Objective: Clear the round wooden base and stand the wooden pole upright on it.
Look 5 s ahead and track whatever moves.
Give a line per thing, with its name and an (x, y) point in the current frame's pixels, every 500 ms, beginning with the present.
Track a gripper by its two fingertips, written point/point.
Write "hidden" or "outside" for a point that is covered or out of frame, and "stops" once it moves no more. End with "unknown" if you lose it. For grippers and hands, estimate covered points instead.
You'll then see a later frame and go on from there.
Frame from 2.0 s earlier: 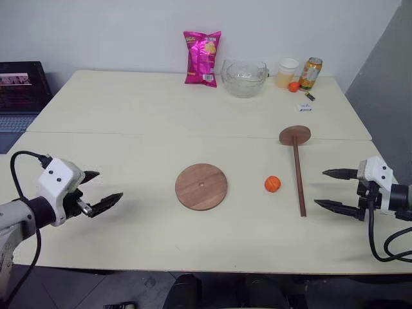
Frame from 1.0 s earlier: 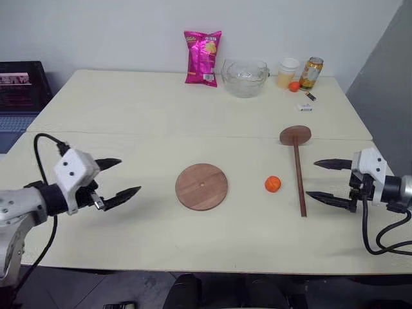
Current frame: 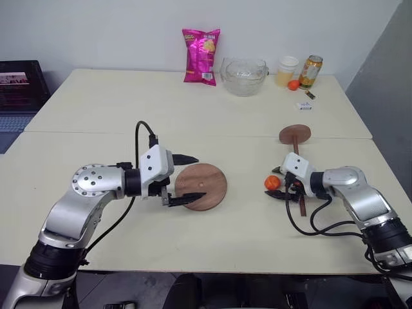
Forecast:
small orange ball: (273, 183) (274, 182) (349, 160) (350, 174) (349, 175) (348, 175) (348, 175) (348, 175) hidden (346, 173) (346, 173)
wooden pole with round top: (297, 158) (297, 158) (297, 158) (297, 158) (297, 158) (297, 158) (297, 158) (295, 157) (278, 144) (235, 93) (187, 98)
left gripper: (207, 192)/(200, 160) (213, 202)/(208, 169) (234, 193)/(228, 160) (245, 196)/(239, 161) (219, 187)/(210, 156) (209, 191)/(201, 161) (213, 194)/(204, 163) (213, 196)/(204, 165) (203, 198)/(193, 168) (170, 198)/(156, 170) (166, 207)/(153, 180)
right gripper: (264, 192)/(272, 171) (267, 187)/(271, 174) (341, 162)/(348, 155) (338, 175)/(347, 168) (330, 162)/(354, 152) (303, 167)/(325, 154) (293, 170)/(308, 159) (286, 171)/(295, 162) (272, 162)/(278, 156) (223, 131)/(228, 126) (176, 138)/(181, 132)

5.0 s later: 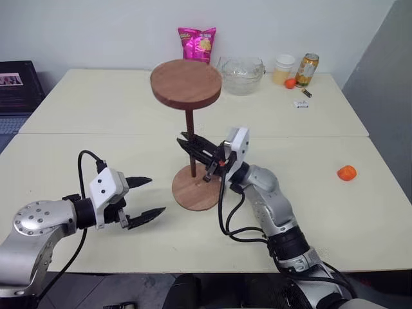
wooden pole with round top: (187, 98) (181, 113) (180, 118) (182, 121) (179, 124) (176, 127) (176, 130) (173, 131) (178, 129) (196, 133) (197, 134)
right gripper: (176, 138)/(181, 132) (174, 147)/(179, 142) (177, 151)/(181, 145) (178, 152)/(182, 147) (177, 155)/(181, 149) (177, 157)/(180, 150) (176, 159)/(180, 153) (176, 161)/(179, 154) (179, 159)/(183, 153) (189, 162)/(192, 156) (189, 163)/(192, 157)

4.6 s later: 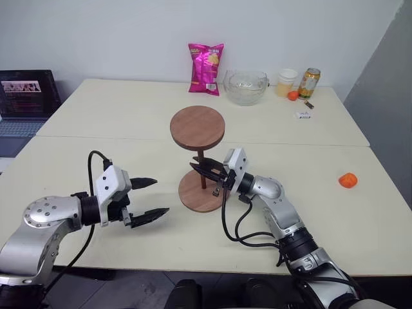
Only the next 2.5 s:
wooden pole with round top: (198, 135) (197, 133) (196, 133) (196, 134) (195, 133) (189, 129)
left gripper: (170, 208)/(158, 182) (171, 205)/(159, 178) (172, 203)/(161, 176) stops
right gripper: (189, 163)/(192, 157) (189, 163)/(192, 157) (189, 164)/(192, 158) (189, 164)/(192, 158) (190, 171)/(194, 162) (196, 196)/(207, 174)

